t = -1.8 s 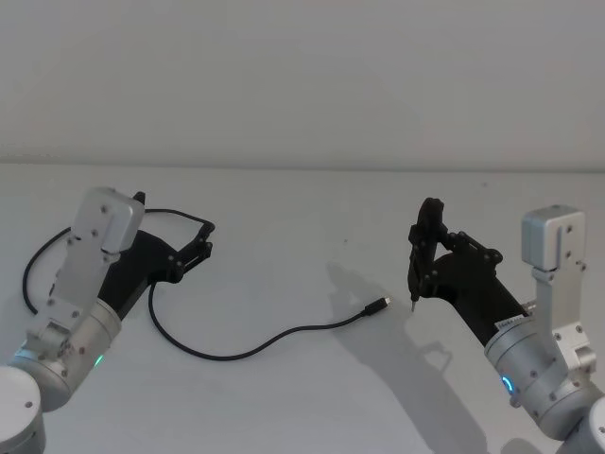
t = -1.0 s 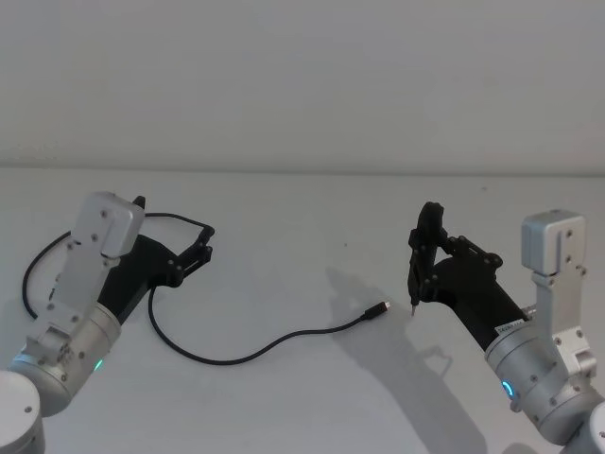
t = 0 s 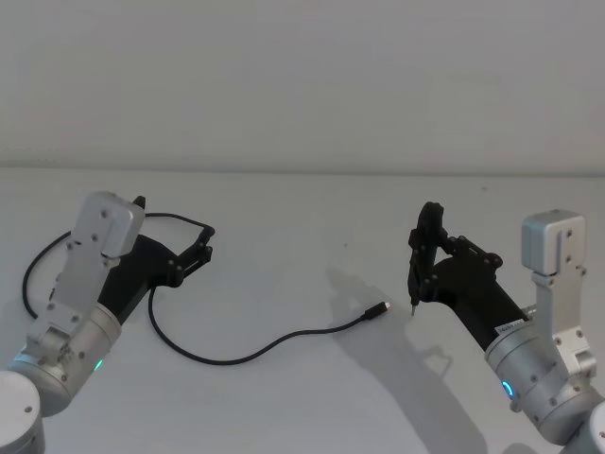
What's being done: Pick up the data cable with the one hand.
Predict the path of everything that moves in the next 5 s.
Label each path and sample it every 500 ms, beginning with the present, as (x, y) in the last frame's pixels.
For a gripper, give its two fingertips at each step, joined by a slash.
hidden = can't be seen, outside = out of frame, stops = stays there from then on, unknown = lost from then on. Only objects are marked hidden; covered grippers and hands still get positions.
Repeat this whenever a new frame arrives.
left gripper: (141, 198)/(210, 228) (167, 213)/(229, 248) (206, 244)/(255, 288) (244, 276)/(281, 329) (261, 291)/(294, 343) (270, 296)/(299, 342) (276, 298)/(302, 336) (282, 300)/(305, 329) (285, 303)/(304, 326) (286, 305)/(302, 324) (287, 308)/(300, 323)

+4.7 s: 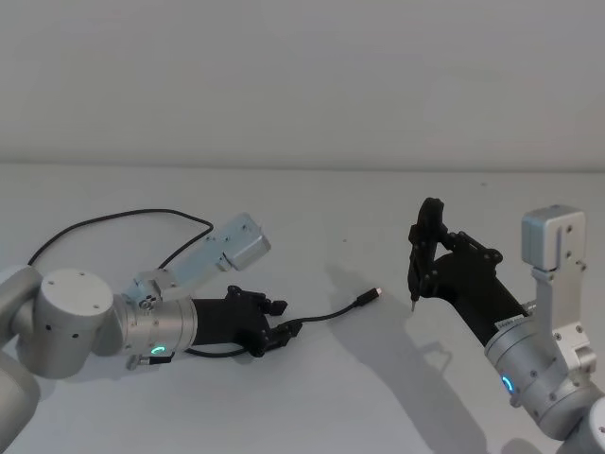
black data cable: (181, 280) (181, 281) (180, 282) (179, 280) (178, 278) (181, 275) (185, 272) (187, 271) stops
black test pen with metal tip: (423, 253) (423, 253) (423, 253) (425, 247) (426, 241) (435, 212) (441, 192) (437, 192) (430, 198) stops
left gripper: (286, 305)/(302, 323) (287, 310)/(299, 323) (287, 315)/(296, 323) (288, 314)/(295, 321) (289, 313)/(294, 320) (296, 303)/(300, 311) (304, 296)/(308, 305) (306, 294)/(310, 303) (308, 293)/(312, 302) (308, 291)/(312, 300) (308, 288)/(312, 297)
right gripper: (417, 229)/(439, 229) (417, 231)/(439, 231) (417, 233)/(439, 233) (418, 227)/(440, 227) (419, 221)/(442, 221) (430, 191)/(453, 191) (436, 171)/(461, 173) (432, 171)/(457, 173) (426, 176)/(449, 179) (422, 179)/(446, 182) (421, 177)/(445, 180)

